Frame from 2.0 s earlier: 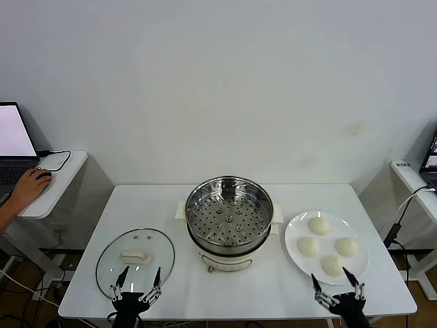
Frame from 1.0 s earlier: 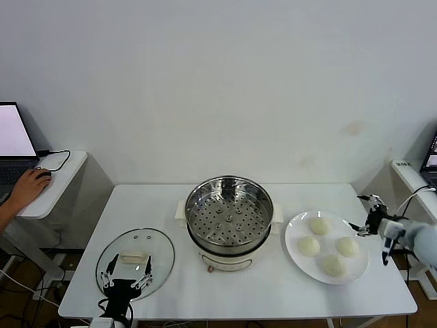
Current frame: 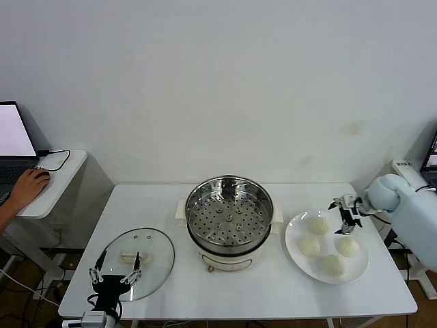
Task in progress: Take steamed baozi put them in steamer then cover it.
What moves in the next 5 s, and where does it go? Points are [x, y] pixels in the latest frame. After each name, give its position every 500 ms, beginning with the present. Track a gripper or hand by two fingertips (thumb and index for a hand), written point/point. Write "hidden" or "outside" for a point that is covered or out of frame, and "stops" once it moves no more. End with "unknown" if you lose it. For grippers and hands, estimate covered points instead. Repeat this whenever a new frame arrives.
white baozi: [320, 225] [320, 225] [319, 225] [319, 224] [321, 211] [301, 184] [252, 171] [229, 186] [228, 194] stops
robot's left gripper: [106, 251]/[138, 253] [102, 250]/[134, 252] [101, 249]/[134, 250] [101, 249]/[134, 251] [101, 247]/[134, 248] [101, 243]/[133, 245] [96, 244]/[129, 245] [92, 244]/[126, 244] [92, 243]/[125, 244] stops
robot's right gripper: [328, 212]/[333, 234] [321, 214]/[327, 236] [319, 216]/[325, 236] [320, 219]/[325, 235] [325, 204]/[330, 219] [294, 159]/[300, 175] [238, 170]/[249, 185] [222, 184]/[237, 194] [222, 191]/[238, 198] [219, 189]/[240, 198] [244, 168]/[263, 188]

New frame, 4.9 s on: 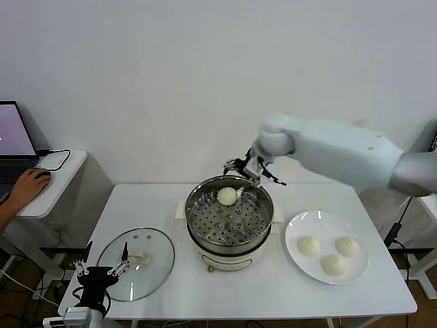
white baozi: [309, 246] [309, 246] [309, 246] [309, 246] [309, 246] [309, 246] [300, 228] [289, 206] [278, 184] [230, 191] [210, 207]
robot's left gripper: [91, 241]/[126, 242] [92, 237]/[126, 239] [90, 238]/[125, 240] [88, 240]/[123, 242] [86, 241]/[121, 242] [86, 241]/[120, 242] [85, 241]/[120, 242] [87, 239]/[121, 240] [88, 235]/[123, 236] [85, 233]/[120, 234] [85, 233]/[120, 234]
robot's right gripper: [234, 171]/[254, 189] [294, 181]/[307, 207] [320, 215]/[329, 242] [324, 231]/[331, 256] [313, 233]/[319, 256] [309, 236]/[314, 256] [309, 238]/[313, 254] [316, 211]/[319, 228] [272, 174]/[274, 193] [228, 187]/[229, 204] [210, 202]/[210, 218]

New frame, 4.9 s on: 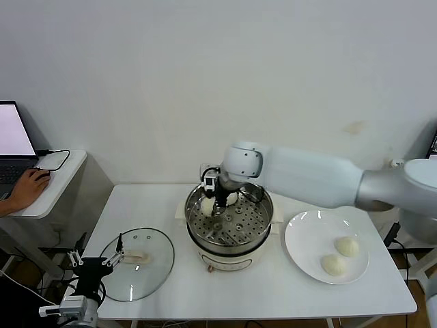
white baozi: [211, 206] [205, 213] stops
white baozi: [333, 265] [333, 265] [333, 265] [333, 265] [333, 265] [333, 265] [333, 265] [334, 262] [332, 234] [290, 208] [248, 201]
robot's right gripper: [212, 199]/[212, 216] [210, 198]/[209, 221] [253, 184]/[257, 210] [316, 211]/[323, 238] [337, 244]/[346, 272] [338, 250]/[346, 277] [335, 255]/[341, 278] [334, 257]/[338, 274] [335, 228]/[338, 245] [292, 180]/[297, 197] [239, 196]/[250, 212]

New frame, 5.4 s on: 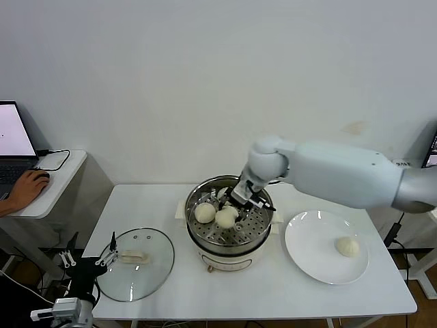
white baozi: [226, 218] [226, 222] [227, 226] [227, 230] stops
white baozi: [348, 247] [348, 247] [348, 247] [348, 247] [348, 247] [348, 247] [348, 247] [348, 246] [348, 246] [340, 223] [296, 195]
human hand: [25, 177]/[44, 172] [26, 177]/[44, 172] [26, 177]/[45, 172] [27, 177]/[46, 172] [25, 177]/[44, 172] [24, 176]/[43, 170] [23, 175]/[42, 169] [23, 174]/[41, 169] outside [2, 177]/[8, 164] [12, 173]/[25, 164]
robot's left gripper: [77, 232]/[113, 232] [75, 234]/[111, 234] [77, 235]/[113, 234] [80, 233]/[115, 233] [86, 231]/[121, 232] [86, 232]/[121, 234] [85, 234]/[120, 235] [85, 235]/[120, 236] [87, 235]/[121, 236] [91, 232]/[126, 233] [93, 230]/[127, 232]
robot's right gripper: [221, 212]/[235, 223] [220, 224]/[237, 232] [218, 215]/[243, 226] [250, 185]/[270, 206] [319, 197]/[328, 223] [352, 223]/[358, 249] [357, 235]/[362, 259] [348, 237]/[352, 258] [350, 239]/[353, 256] [348, 223]/[351, 237] [296, 178]/[298, 195]

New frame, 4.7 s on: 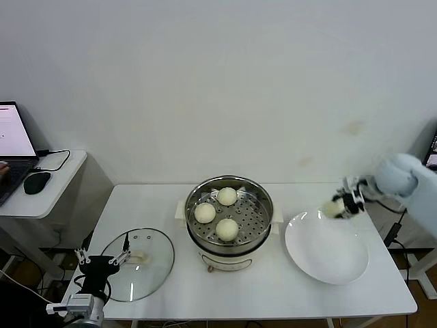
white baozi: [333, 208] [270, 187] [257, 200] [249, 209] stops
human hand: [2, 177]/[8, 164] [19, 171]/[37, 164] [23, 174]/[41, 168] [26, 176]/[44, 171] [26, 176]/[44, 171] [22, 174]/[40, 169] [3, 175]/[15, 169] [16, 170]/[33, 164] [27, 174]/[43, 168] stops
robot's left gripper: [92, 231]/[127, 233] [91, 229]/[125, 231] [88, 229]/[123, 230] [86, 230]/[121, 231] [86, 230]/[121, 231] [85, 229]/[120, 230] [88, 233]/[122, 233] [90, 236]/[122, 242] [103, 248]/[120, 264] [123, 248]/[130, 263] [131, 240]/[135, 256]
robot's right gripper: [333, 202]/[335, 217] [273, 179]/[274, 196] [253, 194]/[254, 210] [253, 202]/[253, 217] [252, 193]/[250, 217] [259, 178]/[250, 203] [279, 164]/[257, 182] [350, 222]/[321, 227] [375, 242]/[344, 244] [386, 253]/[354, 252] [390, 258]/[358, 256]

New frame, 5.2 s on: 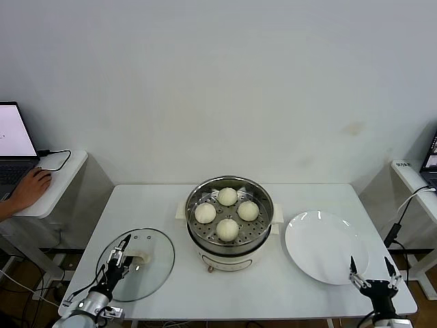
glass lid with cream handle: [135, 264] [135, 263] [132, 262] [122, 252] [124, 226] [164, 210] [199, 204] [220, 204] [226, 208] [229, 210] [230, 211]
robot's left gripper: [131, 237]/[135, 252] [131, 237]/[134, 247] [132, 241]/[133, 243] [119, 233]/[120, 234] [112, 204]/[113, 205] [154, 184]/[155, 186] [194, 177]/[194, 178] [218, 177]/[218, 179] [226, 183]/[226, 185] [230, 184]/[230, 186] [231, 186]/[231, 188]
robot's right gripper: [389, 260]/[357, 257] [385, 261]/[353, 260] [377, 259]/[345, 259] [372, 257]/[340, 258] [365, 256]/[334, 258] [360, 256]/[329, 258] [355, 255]/[324, 258] [352, 255]/[322, 258] [350, 256]/[321, 259] stops

